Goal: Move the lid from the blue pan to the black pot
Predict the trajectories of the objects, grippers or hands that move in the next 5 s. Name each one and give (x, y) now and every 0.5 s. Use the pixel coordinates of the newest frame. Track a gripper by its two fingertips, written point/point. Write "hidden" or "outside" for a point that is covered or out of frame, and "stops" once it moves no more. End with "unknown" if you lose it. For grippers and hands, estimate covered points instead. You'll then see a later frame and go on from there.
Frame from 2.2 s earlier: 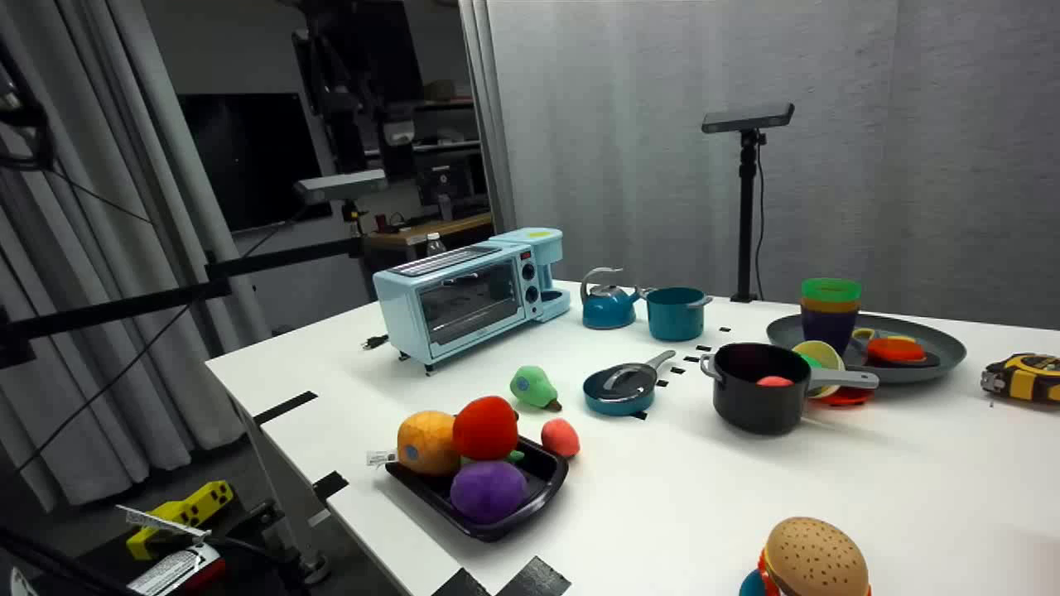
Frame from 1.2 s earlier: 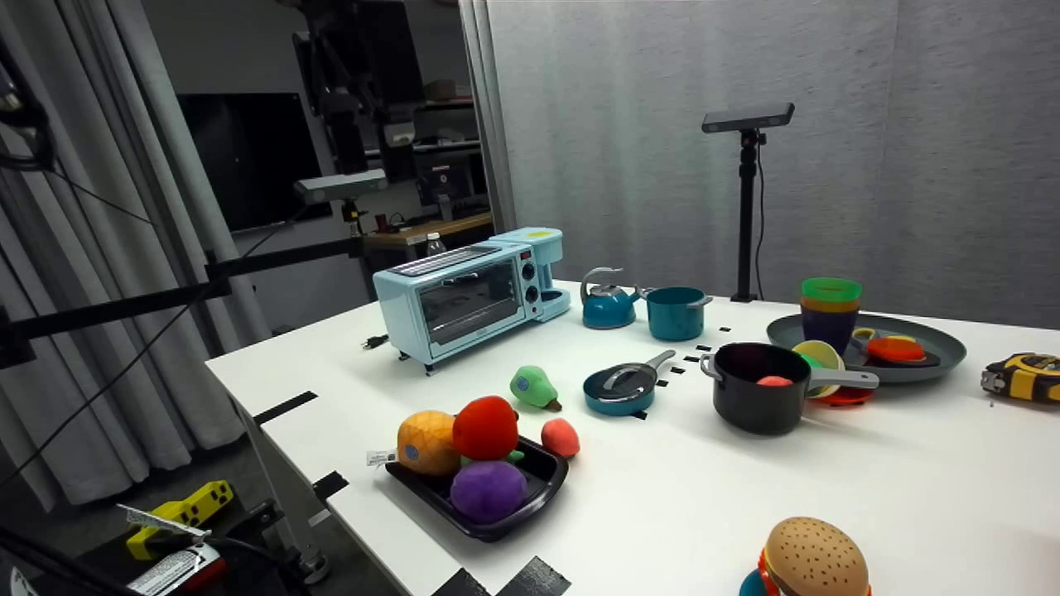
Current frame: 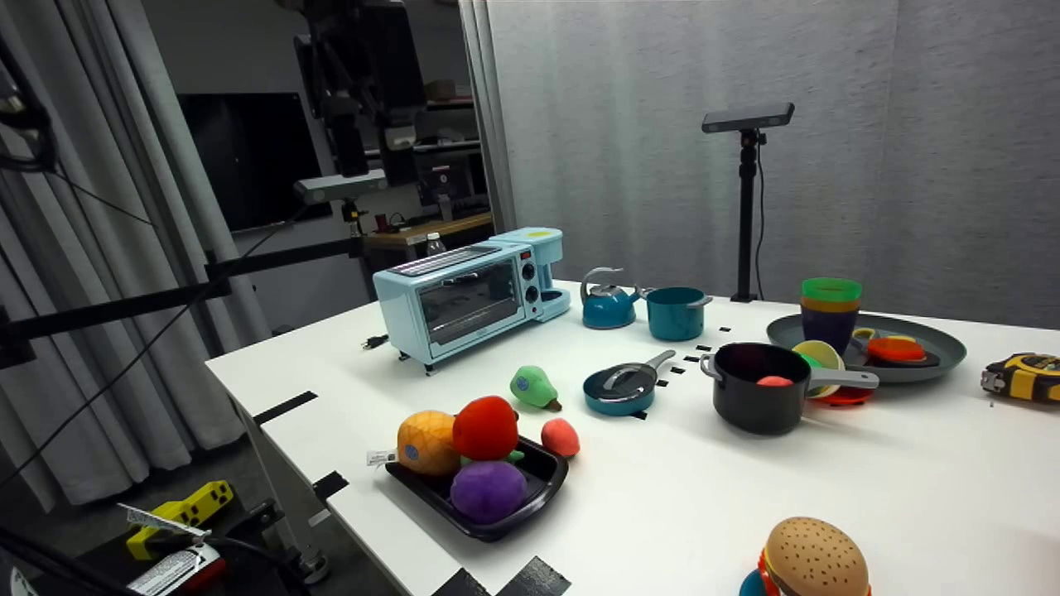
gripper: (402, 184)/(359, 176) (409, 182)/(363, 176) (425, 177)/(373, 173) (427, 179)/(372, 175) (427, 181)/(372, 177) (439, 168)/(384, 165) (526, 110)/(472, 116) (600, 124)/(545, 130) (600, 127)/(545, 133) (599, 145)/(546, 149) (607, 231)/(556, 226)

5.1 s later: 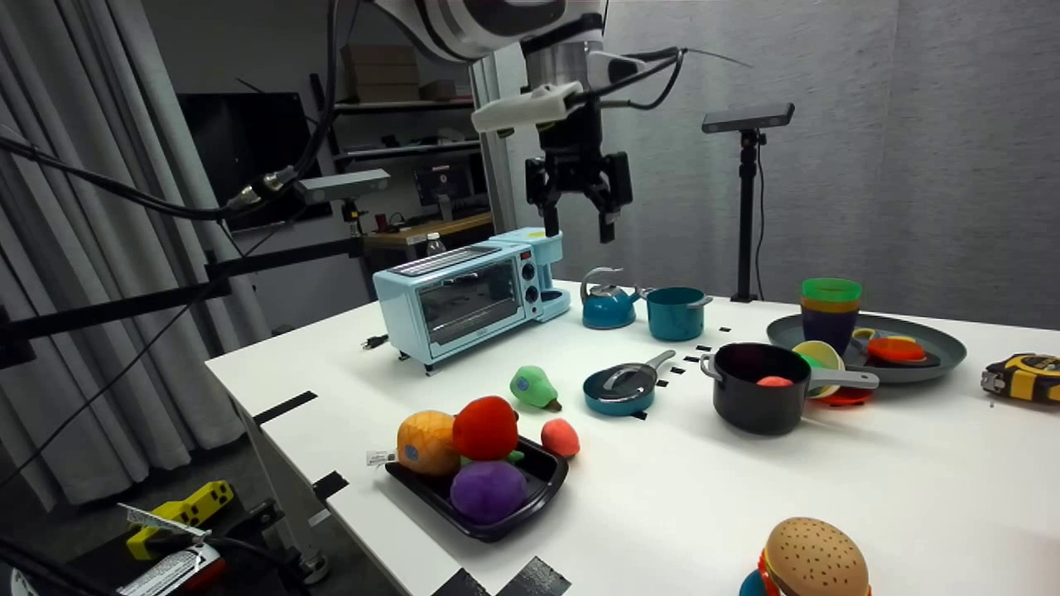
gripper: (607, 241)/(556, 235) (610, 295)/(561, 286) (623, 326)/(573, 320) (614, 339)/(565, 333) (615, 342)/(565, 337) (628, 350)/(578, 349) (643, 357)/(596, 353) (644, 364)/(600, 357) (642, 372)/(598, 364) (634, 381)/(602, 374) (627, 375)/(620, 373)

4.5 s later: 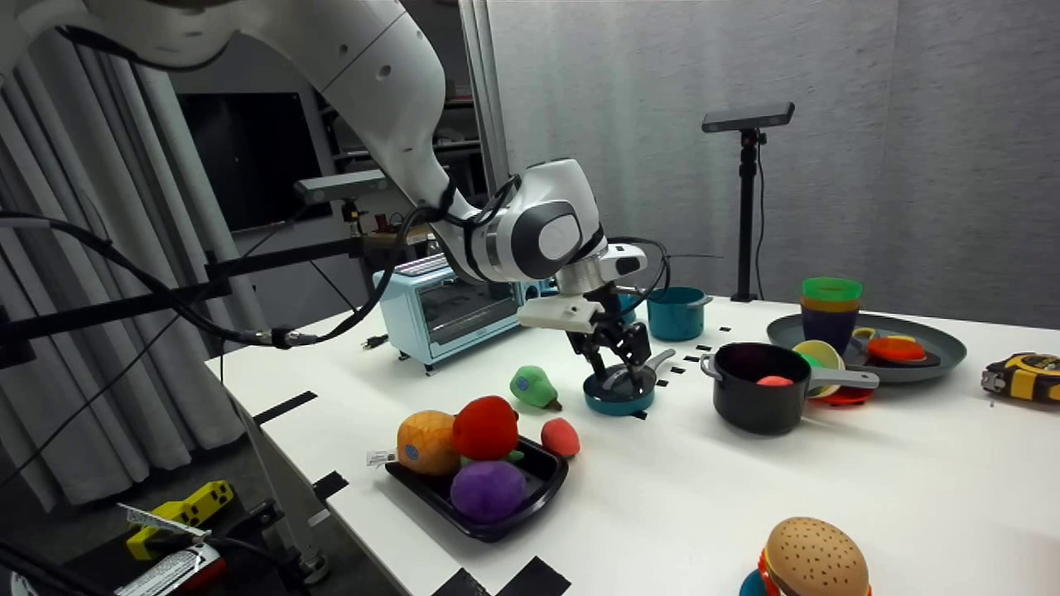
glass lid with grey handle: (621, 382) (625, 380) (633, 369) (632, 347) (624, 321) (644, 304) (688, 294) (728, 299) (752, 316) (757, 341) (760, 347)
gripper: (635, 381)/(601, 374) (627, 375)/(619, 373) (634, 371)/(628, 370) (637, 342)/(631, 341) (618, 315)/(612, 314) (646, 297)/(639, 295) (691, 290)/(684, 288) (733, 295)/(726, 293) (756, 315)/(748, 312) (760, 342)/(753, 339) (766, 353)/(759, 350)

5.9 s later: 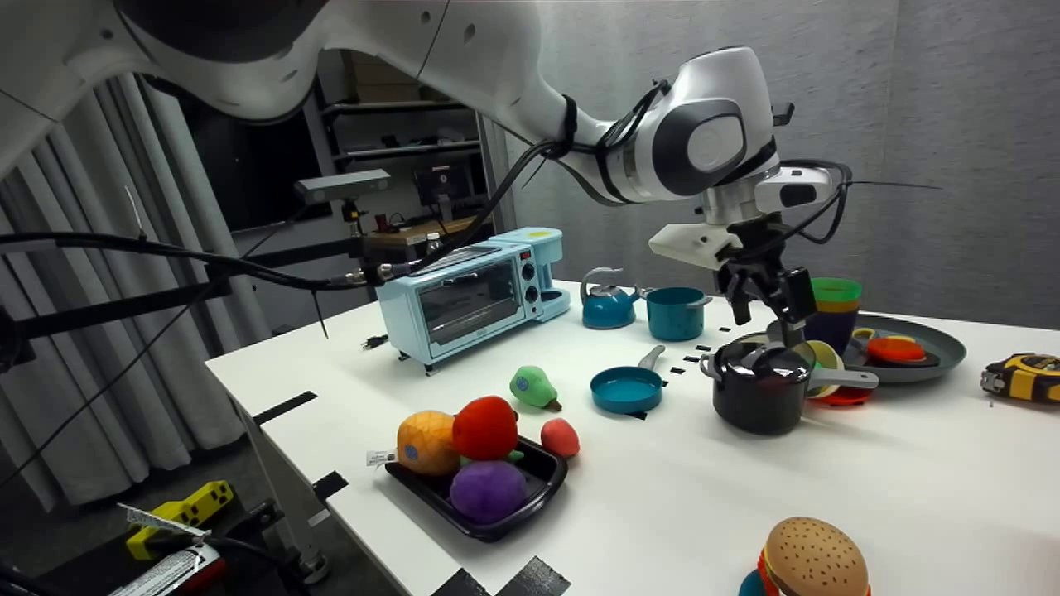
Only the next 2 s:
gripper: (792, 347)/(746, 327) (776, 290)/(729, 276) (734, 247)/(687, 239) (686, 239)/(639, 236) (639, 231)/(592, 231)

